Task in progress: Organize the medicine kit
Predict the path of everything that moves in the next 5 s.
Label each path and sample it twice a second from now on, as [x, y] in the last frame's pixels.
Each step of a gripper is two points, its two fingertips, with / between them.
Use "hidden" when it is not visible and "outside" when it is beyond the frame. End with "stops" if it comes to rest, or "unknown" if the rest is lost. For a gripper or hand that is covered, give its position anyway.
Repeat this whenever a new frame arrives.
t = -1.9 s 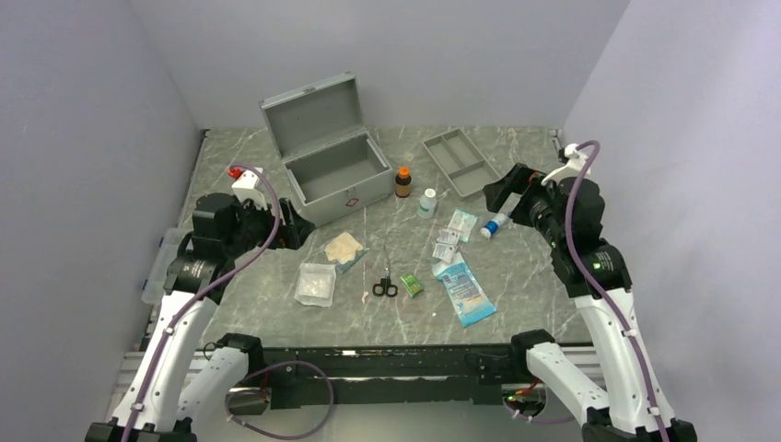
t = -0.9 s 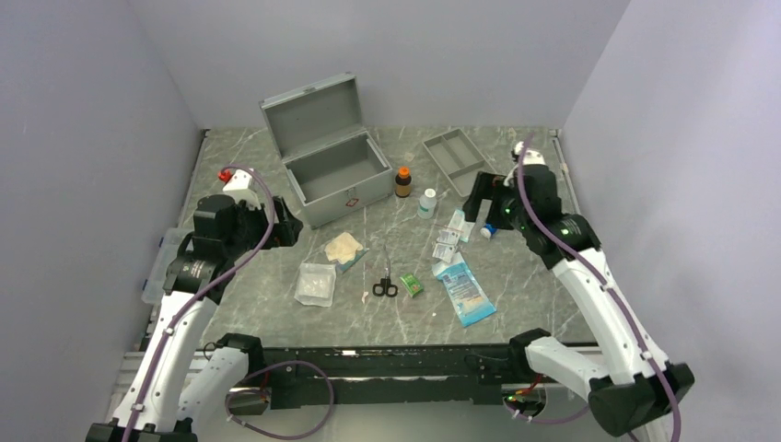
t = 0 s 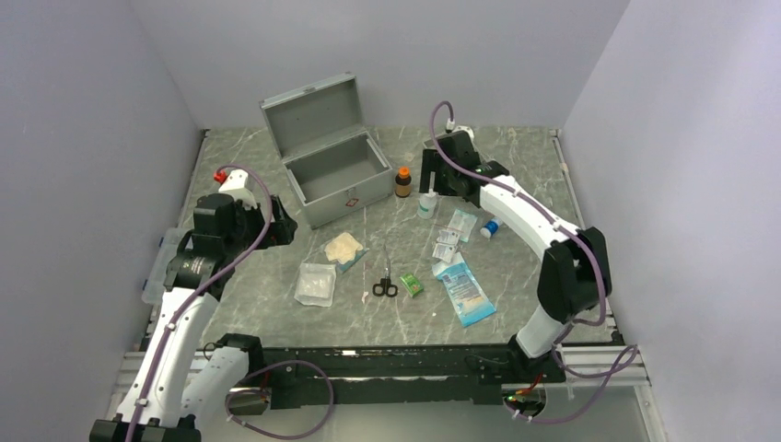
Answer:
white bottle with green label: [427, 204] [427, 204] [427, 204] [427, 204] [425, 188] [402, 143] [367, 154] [361, 166] hidden hidden hidden
robot's right gripper: [424, 186]/[454, 188] [417, 192]/[440, 192] [422, 193]/[436, 193] [424, 196]/[434, 196] [424, 181]/[434, 180] [398, 122]/[409, 122] [366, 149]/[376, 147] [358, 159]/[367, 158] [357, 173]/[366, 171] [360, 184]/[368, 181] [366, 193]/[375, 189]

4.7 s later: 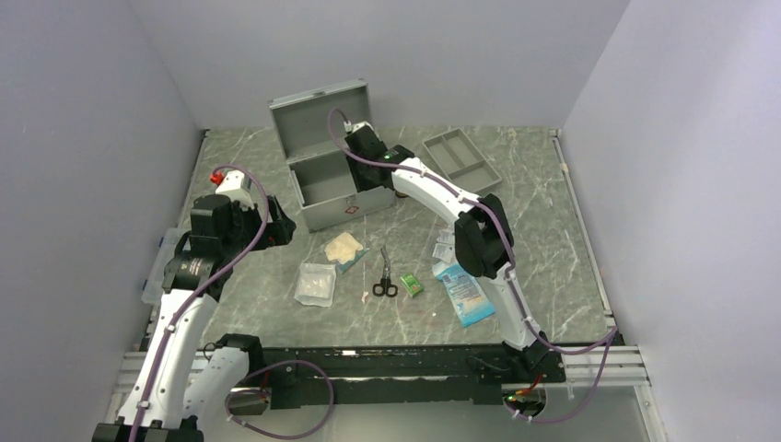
grey metal first-aid case: [333, 156] [338, 164] [344, 172] stops
white bottle with green label: hidden hidden [359, 205] [341, 206] [325, 210] [325, 215] stops
robot's right gripper: [360, 186]/[369, 183] [366, 202]/[375, 198] [359, 205]/[369, 203] [331, 200]/[339, 200] [325, 207]/[332, 209] [327, 211]/[345, 215] [331, 201]/[357, 202] [349, 172]/[384, 166] [409, 164]/[440, 165] [403, 169]/[427, 171] [399, 166]/[419, 168]

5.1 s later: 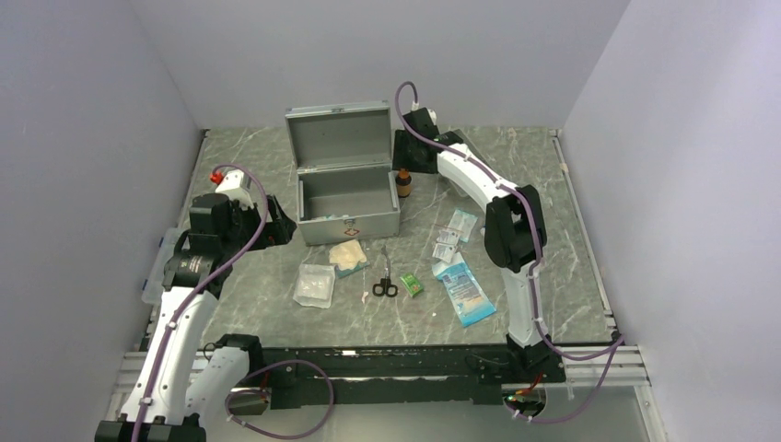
brown bottle with orange cap: [403, 182] [404, 182] [409, 179] [398, 163] [369, 163] [347, 181] [325, 198] [324, 202] [327, 201] stops
robot's right gripper: [397, 168]/[418, 170] [401, 171]/[412, 172] [404, 171]/[412, 171] [407, 141]/[416, 142] [363, 155]/[372, 155] [339, 173]/[346, 175] [331, 185]/[337, 189] [331, 191]/[337, 195] [334, 195]/[346, 202] [338, 202]/[362, 209] [361, 156]/[393, 159]

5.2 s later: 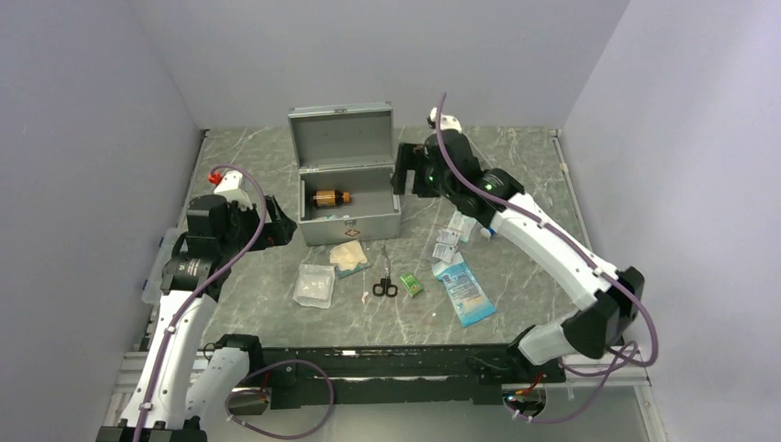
long blue and white packet: [464, 289] [464, 289] [464, 289] [461, 288] [457, 288] [454, 289] [438, 283] [408, 245] [371, 207] [360, 205] [361, 205]
robot's right gripper: [393, 180]/[426, 180] [440, 238]/[475, 238] [448, 284]/[482, 284] [443, 289]/[477, 288] [443, 292]/[471, 292] [456, 291]/[456, 291] [443, 299]/[444, 298] [410, 246]/[411, 245] [369, 200]/[370, 199] [352, 197]/[353, 197] [358, 206]/[361, 199]

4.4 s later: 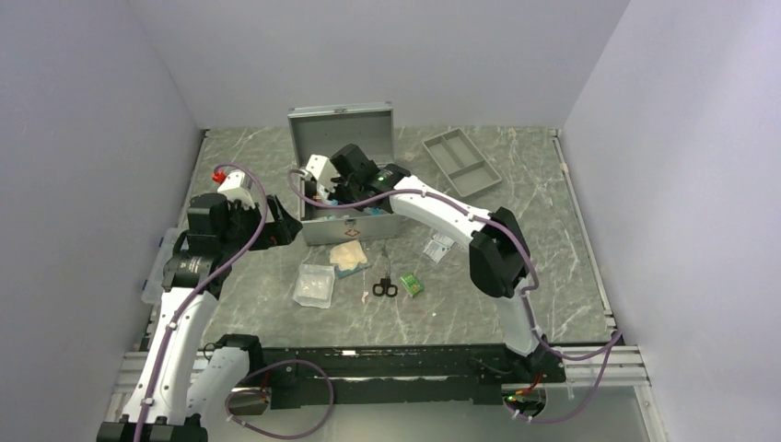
clear packet of white gauze: [315, 284] [315, 284] [315, 284] [315, 284] [315, 284] [315, 284] [314, 282] [314, 274] [322, 222] [337, 191] [343, 194]
robot's left gripper: [268, 228]/[300, 224] [267, 228]/[300, 224] [265, 234]/[298, 228] [277, 268]/[307, 256] [289, 294]/[316, 280] [294, 293]/[311, 284] [303, 292]/[303, 292] [303, 285]/[303, 285] [310, 231]/[310, 231] [328, 197]/[328, 197] [333, 199]/[333, 199]
robot's right gripper: [352, 198]/[352, 197] [358, 205]/[360, 201] [354, 198]/[363, 178] [375, 174]/[398, 154] [391, 209]/[417, 187] [397, 223]/[421, 200] [400, 227]/[424, 204] [402, 229]/[426, 206] [412, 231]/[439, 210] [427, 242]/[456, 224] [431, 247]/[461, 231]

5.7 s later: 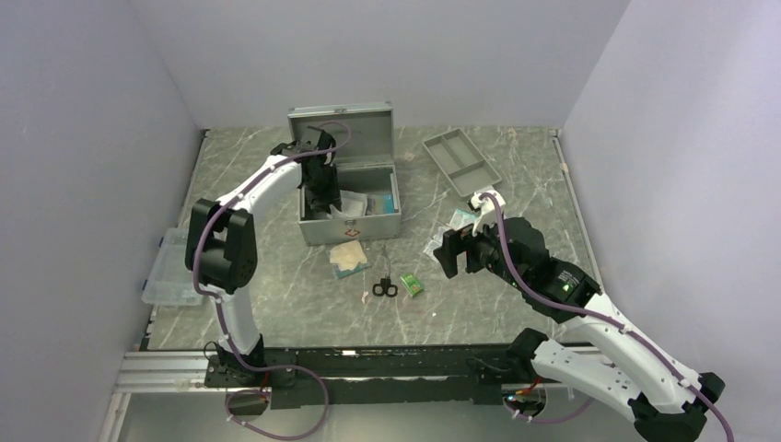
robot's left gripper: [330, 212]/[341, 210] [322, 199]/[344, 195] [313, 189]/[345, 185] [304, 211]/[338, 213] [304, 234]/[336, 240] stops
robot's right gripper: [435, 250]/[467, 234] [436, 249]/[470, 233] [452, 222]/[487, 220] [451, 180]/[477, 182] [453, 154]/[473, 157] [456, 168]/[474, 168] [456, 157]/[473, 156] [450, 154]/[467, 152] [450, 162]/[463, 161] stops

